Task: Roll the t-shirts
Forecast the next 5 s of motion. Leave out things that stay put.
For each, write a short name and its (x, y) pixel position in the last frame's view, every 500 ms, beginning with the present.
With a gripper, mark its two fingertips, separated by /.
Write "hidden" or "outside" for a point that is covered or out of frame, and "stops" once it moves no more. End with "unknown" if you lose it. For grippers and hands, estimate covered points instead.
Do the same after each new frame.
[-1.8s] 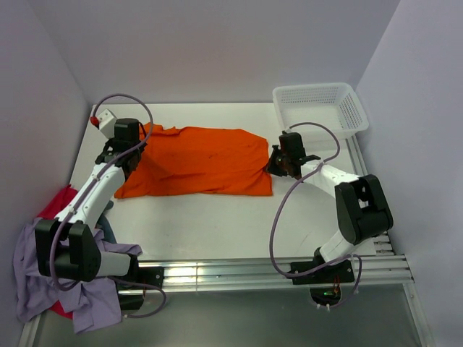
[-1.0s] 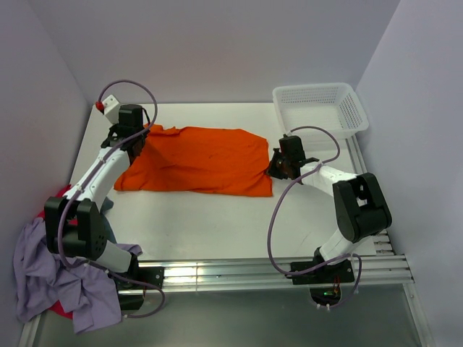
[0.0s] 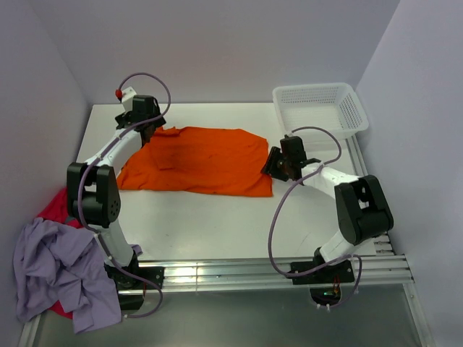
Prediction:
orange t-shirt: (199, 160) (198, 160) (200, 161) (214, 163) (215, 163) (216, 166) (218, 169) (219, 173) stops
robot's left gripper: (136, 132)/(155, 120) (125, 157)/(144, 142) (126, 178)/(141, 160) (132, 191)/(146, 174) (139, 203)/(149, 190) (137, 201)/(137, 201) (135, 212)/(138, 207) (128, 212)/(140, 195) (136, 205)/(148, 190) (137, 205)/(150, 191) (140, 205)/(151, 194)
robot's right gripper: (262, 171)/(271, 175) (265, 185)/(276, 190) (270, 193)/(270, 193) (294, 187)/(294, 187) (295, 187)/(295, 187) (301, 189)/(301, 189) (302, 195)/(302, 195) (299, 184)/(308, 190) (224, 166)/(230, 165) (190, 180)/(196, 176) (182, 188)/(187, 183)

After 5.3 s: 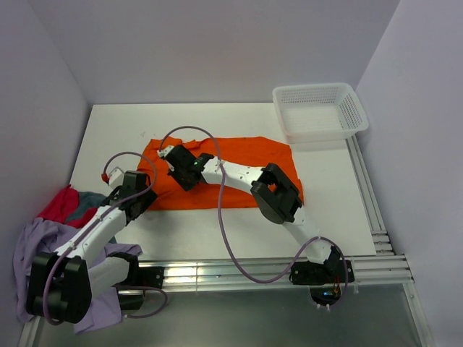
robot's left gripper: (141, 207)/(151, 196) (142, 207)/(152, 197) (145, 206)/(152, 200) (146, 206)/(150, 201) (148, 205)/(148, 205) stops
robot's right gripper: (186, 186)/(186, 186) (189, 176)/(189, 176) (181, 188)/(184, 185) (183, 187)/(187, 183) (182, 189)/(186, 185) (185, 187)/(185, 187) (191, 173)/(191, 173) (200, 165)/(200, 165) (206, 173)/(211, 172) (231, 170)/(242, 171) (275, 185)/(294, 198)

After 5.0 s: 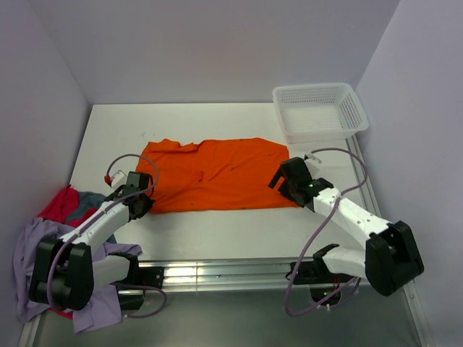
orange t-shirt: (216, 176) (215, 177) (215, 178) (216, 178) (217, 172) (199, 135) (189, 119) (189, 124) (190, 126) (198, 118) (205, 169)
robot's left gripper: (146, 207)/(146, 207) (145, 207)/(145, 207) (144, 207)/(144, 207) (146, 207)/(146, 207) (148, 209)/(148, 209) (115, 115)/(115, 115) (94, 93)/(94, 93) (82, 91)/(82, 91) (97, 78)/(97, 78) (116, 133)/(116, 133) (135, 185)/(135, 185)
robot's right gripper: (274, 184)/(293, 196) (283, 189)/(295, 207) (289, 196)/(289, 196) (295, 199)/(295, 199) (298, 204)/(298, 204) (279, 110)/(279, 110) (278, 101)/(278, 101) (289, 97)/(289, 97) (280, 79)/(280, 79) (278, 113)/(278, 113) (283, 179)/(283, 179)

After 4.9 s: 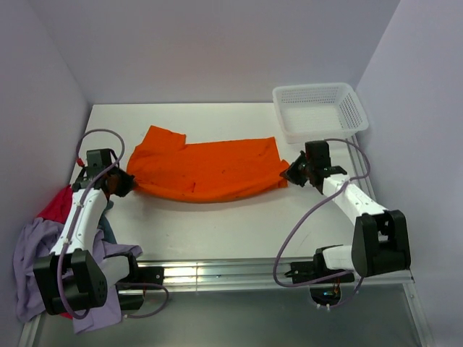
orange t-shirt: (205, 168) (208, 176) (210, 181) stops
robot's left gripper: (135, 184)/(135, 184) (136, 202)/(139, 198) (127, 220)/(143, 199) (118, 179)/(136, 161) (127, 140)/(143, 126) (139, 131)/(153, 120) (145, 134)/(159, 127) (152, 133)/(155, 132) (150, 133)/(150, 133) (145, 136)/(145, 136) (146, 136)/(146, 136)
robot's right gripper: (282, 174)/(282, 174) (290, 191)/(290, 191) (290, 198)/(303, 213) (292, 173)/(303, 181) (269, 136)/(280, 140) (258, 135)/(269, 137) (258, 143)/(269, 145) (258, 145)/(268, 147) (260, 133)/(271, 134) (265, 144)/(276, 145) (262, 137)/(272, 139)

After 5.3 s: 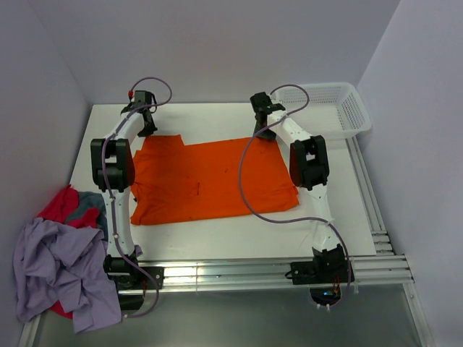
orange t-shirt: (209, 180) (209, 180) (209, 179) (209, 179) (211, 182) (211, 184) (211, 187) (212, 189) (212, 190) stops
robot's left gripper: (147, 135)/(147, 135) (146, 130)/(146, 130) (144, 127)/(144, 127) (145, 125)/(145, 125) (141, 137)/(141, 137) (139, 140)/(139, 140) (138, 152)/(138, 152) (138, 157)/(138, 157) (137, 159)/(137, 159) (137, 168)/(137, 168) (144, 181)/(144, 181)
robot's right gripper: (262, 139)/(270, 141) (266, 139)/(266, 139) (267, 141)/(267, 141) (267, 138)/(267, 138) (271, 147)/(271, 147) (273, 153)/(273, 153) (274, 152)/(274, 152) (275, 158)/(275, 158) (276, 162)/(276, 162) (275, 163)/(275, 163) (276, 171)/(276, 171)

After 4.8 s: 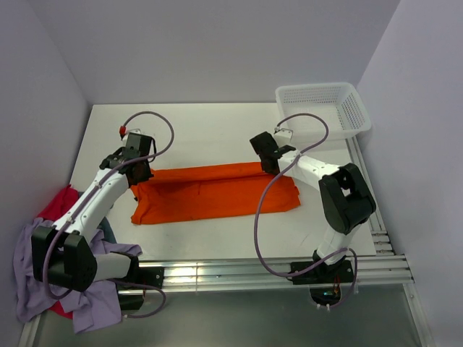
robot's left gripper: (141, 177)/(141, 177) (145, 186)/(151, 184) (140, 181)/(151, 178) (123, 166)/(139, 157) (127, 170)/(141, 160) (135, 173)/(143, 168) (136, 173)/(136, 173) stops
robot's right gripper: (276, 169)/(276, 169) (277, 173)/(277, 173) (276, 168)/(282, 169) (268, 169)/(272, 170) (249, 172)/(252, 172) (242, 171)/(244, 171) (215, 180)/(218, 180) (179, 180)/(187, 178) (166, 185)/(174, 181) (171, 183)/(178, 179) (174, 183)/(175, 182)

